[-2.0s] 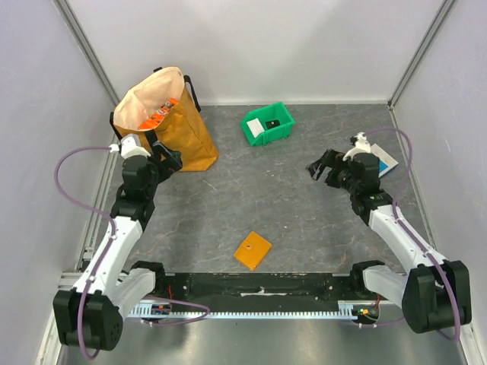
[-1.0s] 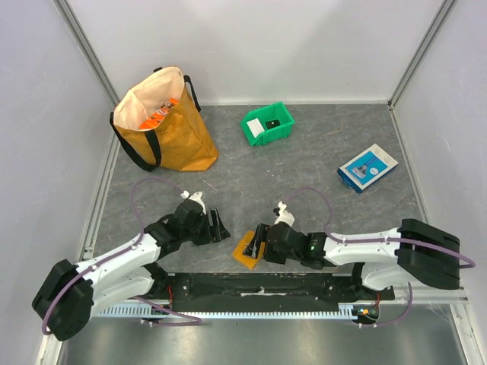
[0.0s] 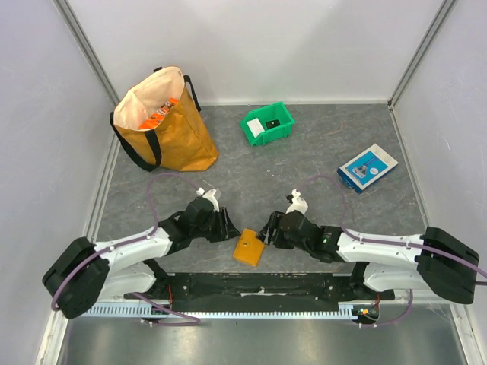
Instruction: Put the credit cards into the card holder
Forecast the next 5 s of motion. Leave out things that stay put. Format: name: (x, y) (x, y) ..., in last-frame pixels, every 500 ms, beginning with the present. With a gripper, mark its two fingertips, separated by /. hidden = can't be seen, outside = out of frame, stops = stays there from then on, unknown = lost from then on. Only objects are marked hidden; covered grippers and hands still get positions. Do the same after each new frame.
orange card holder: (250, 247) (248, 246) (255, 235) (257, 223) (255, 220) (255, 219) (253, 226) (249, 232) (250, 232) (253, 232) (252, 222)
robot's left gripper: (233, 235)/(240, 234) (241, 242)/(241, 242) (245, 239)/(249, 239) (223, 237)/(234, 236) (213, 225)/(233, 224) (237, 212)/(249, 212) (240, 240)/(241, 240) (224, 223)/(241, 223) (239, 230)/(248, 231) (240, 236)/(245, 236) (233, 219)/(243, 218)
robot's right gripper: (257, 236)/(270, 238) (249, 238)/(257, 241) (254, 234)/(254, 234) (247, 210)/(252, 204) (258, 214)/(271, 204) (263, 220)/(275, 221) (253, 209)/(261, 208) (258, 208)/(268, 205) (253, 240)/(265, 242) (256, 239)/(258, 239) (255, 227)/(255, 228)

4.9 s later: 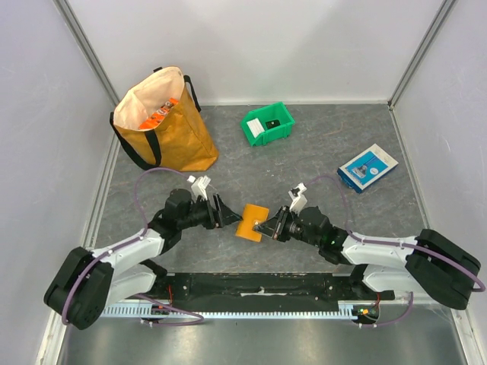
orange card holder: (252, 222) (250, 219) (248, 228) (245, 237) (244, 239) (241, 241) (240, 239) (240, 236) (240, 233) (239, 230) (238, 227)
robot's left gripper: (231, 219)/(242, 218) (245, 220)/(245, 220) (239, 237)/(239, 237) (241, 238)/(241, 238) (242, 239)/(242, 239) (239, 241)/(239, 241) (240, 244)/(240, 244) (239, 244)/(239, 244) (234, 226)/(234, 226) (221, 223)/(237, 218) (217, 212)/(235, 208)
robot's right gripper: (255, 228)/(255, 229) (252, 226)/(254, 226) (262, 222)/(271, 219) (254, 244)/(260, 239) (250, 245)/(255, 241) (248, 246)/(249, 245) (241, 261)/(241, 261) (247, 266)/(247, 264) (261, 270)/(267, 263) (266, 173)/(284, 174) (275, 112)/(292, 123)

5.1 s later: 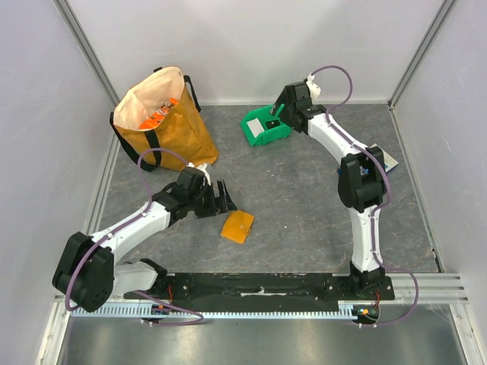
green plastic bin: (268, 124) (269, 126) (272, 129) (275, 137) (277, 146) (279, 152) (278, 157) (277, 162) (282, 171) (285, 175) (286, 174)
stack of white cards: (255, 127) (257, 127) (260, 129) (263, 135) (266, 140) (268, 146) (266, 155) (264, 163) (270, 177) (275, 183) (275, 181)
black card: (272, 124) (274, 126) (277, 130) (281, 140) (286, 150) (288, 157) (286, 160) (285, 163) (287, 171) stops
robot's right gripper: (275, 112)/(292, 123) (275, 120)/(292, 129) (279, 133)/(297, 141) (287, 154)/(305, 159) (294, 158)/(303, 160) (297, 158)/(302, 159) (299, 158)/(300, 158) (302, 160)/(303, 160) (307, 163)/(308, 162) (308, 163)/(309, 163) (308, 166)/(313, 162)

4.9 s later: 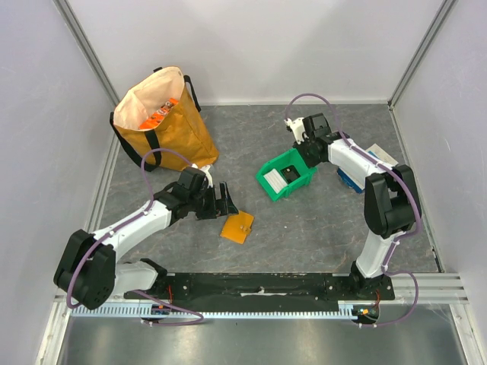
robot's left gripper: (218, 215)/(237, 212) (217, 214)/(237, 210) (223, 215)/(223, 215) (221, 226)/(221, 226) (225, 228)/(225, 228) (228, 231)/(228, 231) (225, 226)/(236, 223) (244, 201)/(257, 199) (256, 197)/(265, 195) (261, 195)/(268, 193) (264, 193)/(270, 191)
robot's right gripper: (309, 164)/(311, 162) (309, 165)/(325, 156) (277, 164)/(285, 163) (233, 221)/(236, 221) (246, 229)/(249, 229) (255, 233)/(257, 233) (255, 187)/(277, 184) (273, 164)/(292, 161) (270, 174)/(287, 170) (269, 176)/(284, 173) (273, 174)/(281, 173)

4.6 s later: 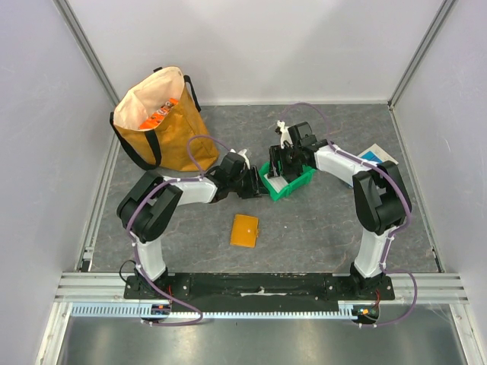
robot's right gripper: (269, 176)/(282, 174) (273, 174)/(281, 173) (276, 172)/(280, 172) (278, 169)/(282, 169) (276, 172)/(279, 172) (277, 170)/(278, 170) (274, 171)/(284, 171) (271, 172)/(283, 172) (272, 174)/(280, 173) (272, 174)/(280, 173) (276, 173)/(281, 173)

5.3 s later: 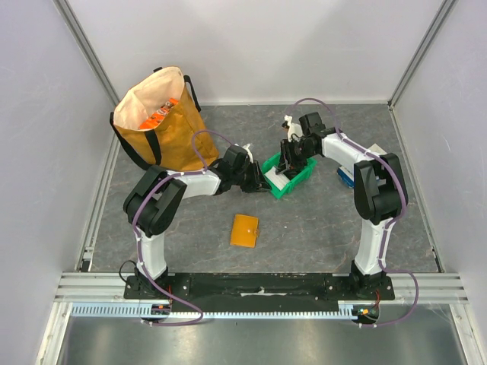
robot's left gripper: (267, 189)/(270, 188) (267, 189)/(270, 188) (267, 188)/(270, 187) (267, 188)/(270, 187) (267, 188)/(270, 187) (258, 191)/(266, 189) (236, 188)/(250, 186) (221, 203)/(236, 200) (220, 204)/(235, 202) (224, 216)/(224, 216) (225, 224)/(225, 224)
robot's right gripper: (277, 173)/(281, 172) (279, 171)/(282, 171) (286, 168)/(288, 168) (288, 172)/(289, 171) (290, 169)/(290, 169) (298, 146)/(298, 146) (297, 212)/(297, 212) (293, 231)/(293, 231) (290, 230)/(290, 230) (261, 220)/(261, 220) (254, 225)/(254, 225)

